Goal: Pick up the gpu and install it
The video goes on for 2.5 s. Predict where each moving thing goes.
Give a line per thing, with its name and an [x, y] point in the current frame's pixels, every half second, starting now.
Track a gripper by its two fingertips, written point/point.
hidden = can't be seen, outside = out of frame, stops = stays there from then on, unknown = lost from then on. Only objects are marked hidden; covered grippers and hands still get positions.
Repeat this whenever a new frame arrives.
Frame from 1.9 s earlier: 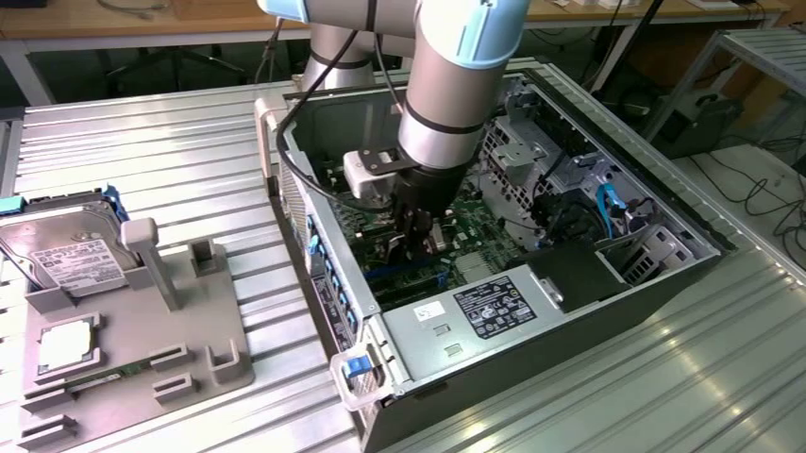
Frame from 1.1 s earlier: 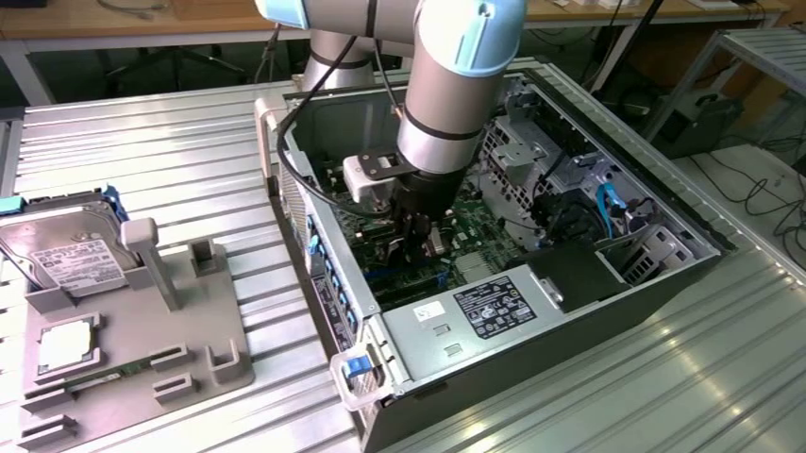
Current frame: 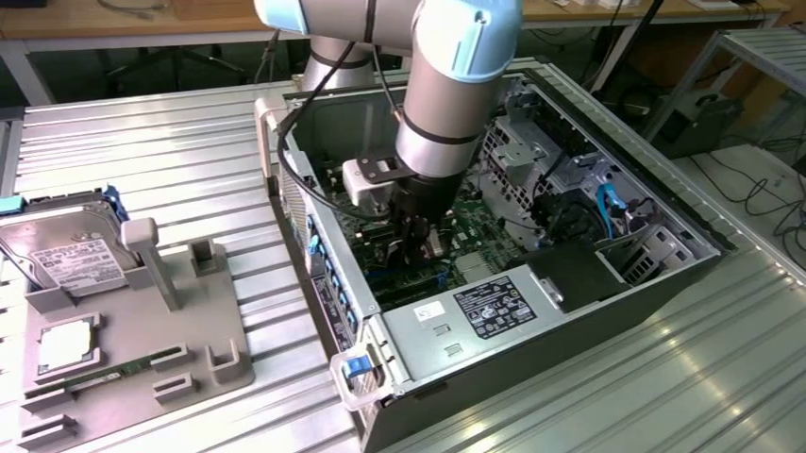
gripper: [400, 257]/[405, 268] [399, 258]/[404, 269] [399, 257]/[404, 269] [400, 249]/[408, 265] [403, 238]/[411, 254] [406, 227]/[414, 243]

